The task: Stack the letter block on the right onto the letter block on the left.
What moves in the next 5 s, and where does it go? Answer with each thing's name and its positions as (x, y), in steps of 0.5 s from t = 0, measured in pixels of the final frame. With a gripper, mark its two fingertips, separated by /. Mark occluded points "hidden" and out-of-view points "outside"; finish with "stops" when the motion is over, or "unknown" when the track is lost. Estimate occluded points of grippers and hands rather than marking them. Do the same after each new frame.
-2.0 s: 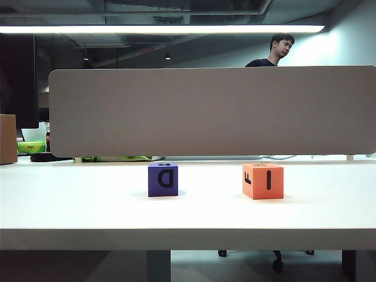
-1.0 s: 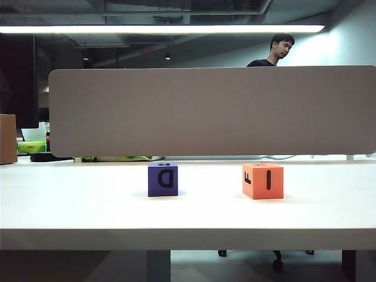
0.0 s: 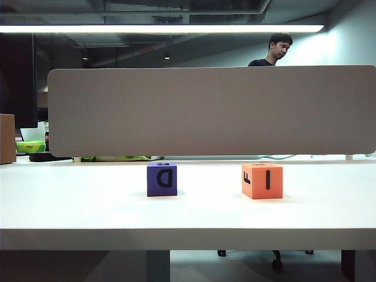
orange letter block: (263, 181) (263, 181) (263, 181) (263, 181) (263, 180) (263, 177) (225, 105) (177, 130) (168, 143) (164, 150) (164, 150)
robot's left gripper: outside outside (2, 44)/(2, 44) (6, 38)/(6, 38) (5, 37)/(5, 37) (5, 37)/(5, 37) (5, 37)/(5, 37) (5, 37)/(5, 37) (5, 38)/(5, 38) (5, 38)/(5, 38) outside
robot's right gripper: outside (257, 62)/(275, 68) (245, 146)/(284, 148) (241, 165)/(279, 168) (244, 166)/(271, 169) (246, 161)/(270, 164) (211, 88)/(232, 93) (163, 115)/(185, 120) (153, 128)/(179, 132) (147, 124)/(177, 130) (160, 103)/(181, 107)

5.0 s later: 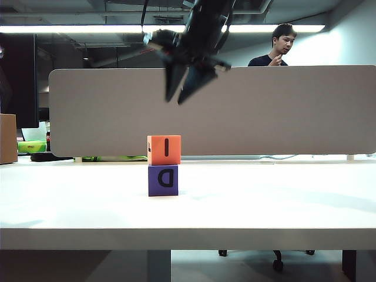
robot's right gripper: (166, 99)/(179, 102) (172, 25)/(173, 26) outside outside outside (326, 14)/(328, 14) (327, 32)/(329, 33) (348, 67)/(350, 67) outside outside outside

